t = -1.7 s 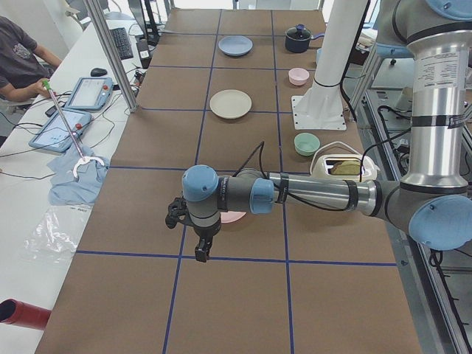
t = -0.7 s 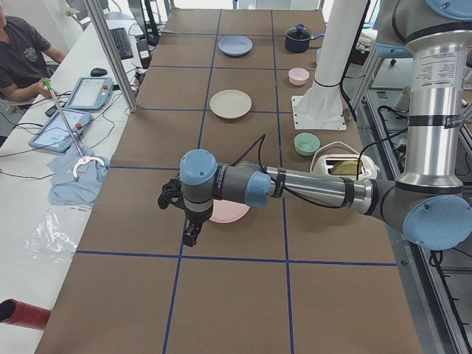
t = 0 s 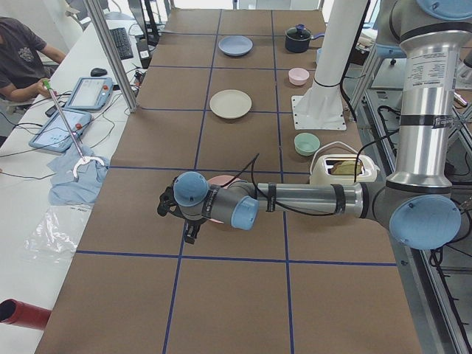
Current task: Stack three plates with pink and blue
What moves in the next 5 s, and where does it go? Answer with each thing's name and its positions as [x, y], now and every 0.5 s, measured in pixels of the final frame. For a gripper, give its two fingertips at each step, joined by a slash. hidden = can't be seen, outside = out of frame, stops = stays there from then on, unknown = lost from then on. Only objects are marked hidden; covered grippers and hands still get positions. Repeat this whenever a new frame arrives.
pink plate: [225, 199] [225, 199] [225, 199] [225, 199] [224, 198] [225, 197] [220, 177] [213, 154] [206, 131] [210, 117] [214, 104]
robot's left gripper: [194, 236]/[204, 212] [206, 240]/[211, 216] [217, 231]/[219, 209] [223, 228]/[224, 210] [224, 226]/[224, 218] [224, 221]/[224, 220] [222, 208]/[222, 207] [216, 186]/[216, 185] [212, 146]/[211, 145] [219, 120]/[219, 119] [222, 115]/[222, 114]
robot's right gripper: [235, 3]/outside [235, 4]/outside [235, 4]/outside [234, 4]/outside [234, 4]/outside [233, 4]/outside [234, 9]/[235, 4] [233, 18]/[233, 13] [232, 30]/[232, 25] [235, 37]/[235, 32] [237, 41]/[237, 35]

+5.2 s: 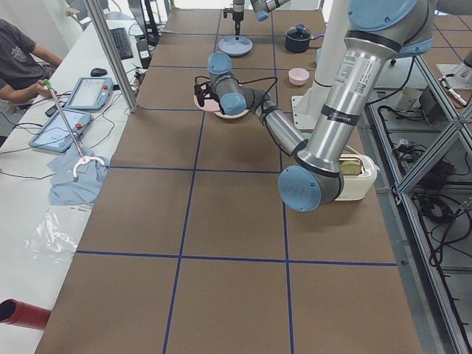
pink plate: [215, 99] [220, 99] [225, 100] [227, 102] stops
blue plate: [235, 46] [235, 46] [235, 46] [233, 43] [231, 39] [227, 44] [223, 59] [220, 75] [225, 84] [230, 94] [231, 97]
robot's left gripper: [223, 112]/[222, 111] [222, 109]/[222, 109] [230, 110]/[230, 109] [234, 111]/[233, 111] [234, 114]/[233, 110] [235, 119]/[231, 104] [227, 121]/[226, 105] [216, 135]/[218, 118] [207, 143]/[210, 126] stops
robot's right gripper: [237, 41]/[237, 36] [237, 40]/[237, 39] [235, 37]/[235, 37] [233, 34]/[233, 34] [232, 31]/[232, 31] [227, 30]/[227, 30] [225, 42]/[225, 42] [224, 65]/[224, 65] [231, 80]/[231, 80] [234, 84]/[234, 84] [230, 83]/[232, 80]

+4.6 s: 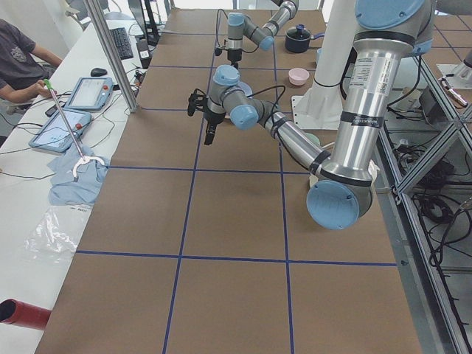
robot's left gripper: [206, 144]/[209, 127] [207, 146]/[210, 130] [196, 157]/[202, 140] [178, 188]/[189, 171] [183, 200]/[194, 180] [189, 233]/[197, 210] [190, 257]/[198, 232] [193, 267]/[203, 241] [192, 264]/[202, 239] stops
robot's right gripper: [234, 84]/[234, 84] [227, 81]/[230, 77] [219, 56]/[220, 51] [223, 28]/[221, 22] [228, 15]/[227, 9] [233, 13]/[232, 7] [234, 14]/[234, 7] [235, 14]/[235, 8] [236, 14]/[236, 8] [237, 7]/[239, 1] [240, 6]/outside

